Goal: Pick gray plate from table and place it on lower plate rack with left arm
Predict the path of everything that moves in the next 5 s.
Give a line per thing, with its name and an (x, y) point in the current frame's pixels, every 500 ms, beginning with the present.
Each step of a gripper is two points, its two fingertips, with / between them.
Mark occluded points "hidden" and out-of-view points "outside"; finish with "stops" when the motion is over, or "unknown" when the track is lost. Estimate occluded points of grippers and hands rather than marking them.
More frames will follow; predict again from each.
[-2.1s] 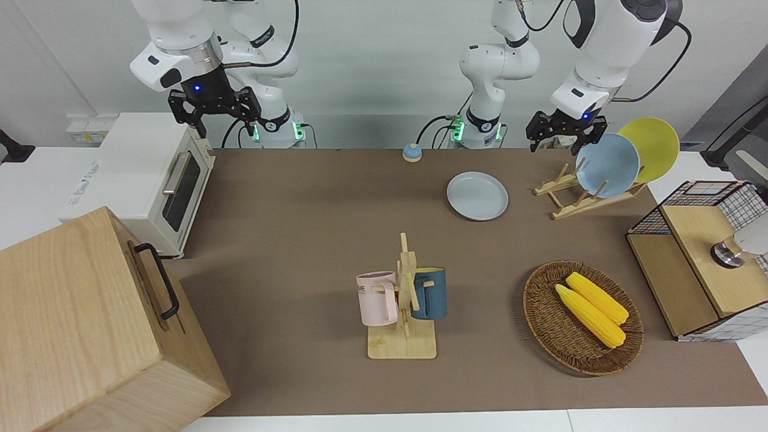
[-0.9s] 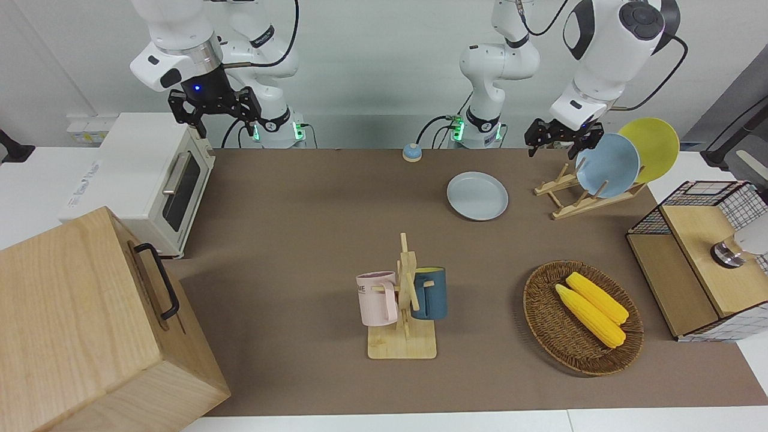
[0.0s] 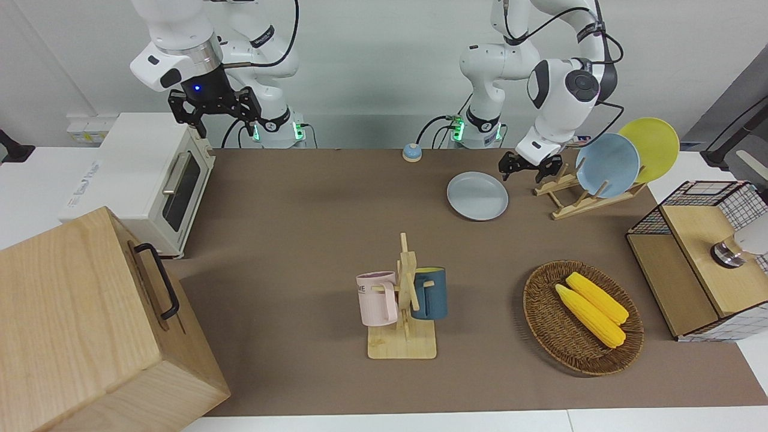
gray plate: (478, 196) (478, 196) (478, 196) (477, 195) (477, 194) (477, 193) (481, 184) (486, 174) (508, 153) (536, 138) (554, 138)
robot's left gripper: (506, 178)/(536, 180) (497, 186)/(525, 187) (494, 189)/(522, 191) (491, 195)/(516, 196) (499, 197)/(506, 197) (501, 197)/(504, 197) (505, 190)/(508, 190) (512, 178)/(515, 178) (535, 156)/(538, 156) (571, 136)/(575, 135) (595, 122)/(599, 121)

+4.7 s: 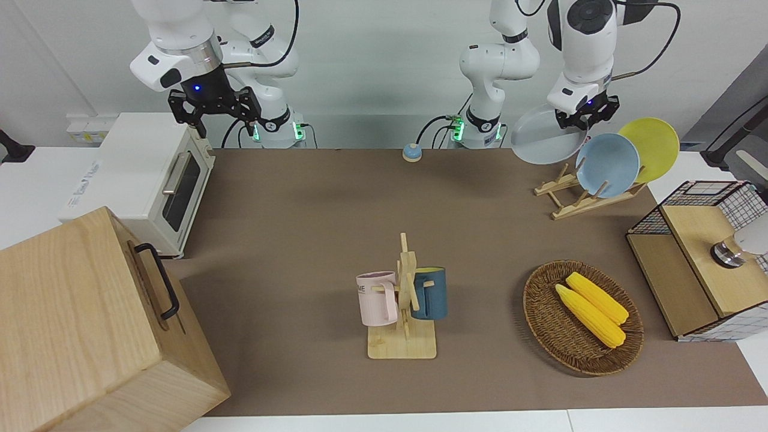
gray plate: (548, 134) (559, 141) (569, 147) (575, 153) (573, 160) (571, 166) (567, 173) (568, 176) (571, 181) stops
robot's left gripper: (583, 129)/(587, 128) (605, 118)/(609, 117) (608, 125)/(612, 123) (606, 133)/(609, 131) (598, 139)/(602, 137) (595, 146)/(597, 144) (592, 154)/(595, 152) (592, 155)/(596, 153) (582, 162)/(604, 149) (582, 166)/(611, 149) (576, 166)/(611, 148)

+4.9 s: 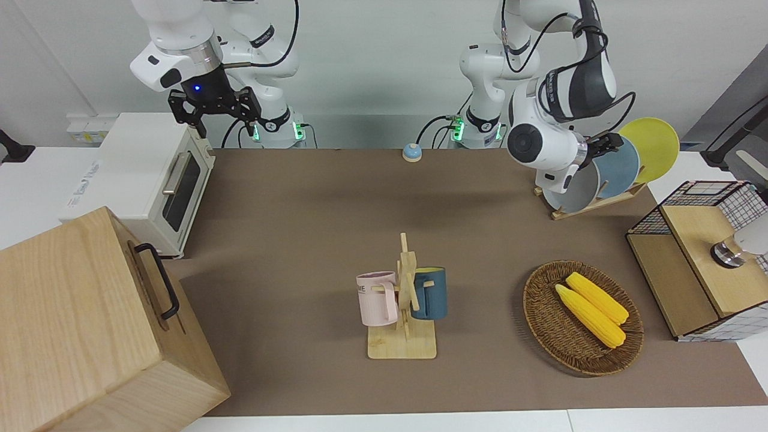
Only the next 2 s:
robot's left gripper: (580, 165)/(614, 148) (563, 164)/(601, 146) (549, 157)/(586, 145) (545, 149)/(585, 149) (550, 151)/(590, 156)

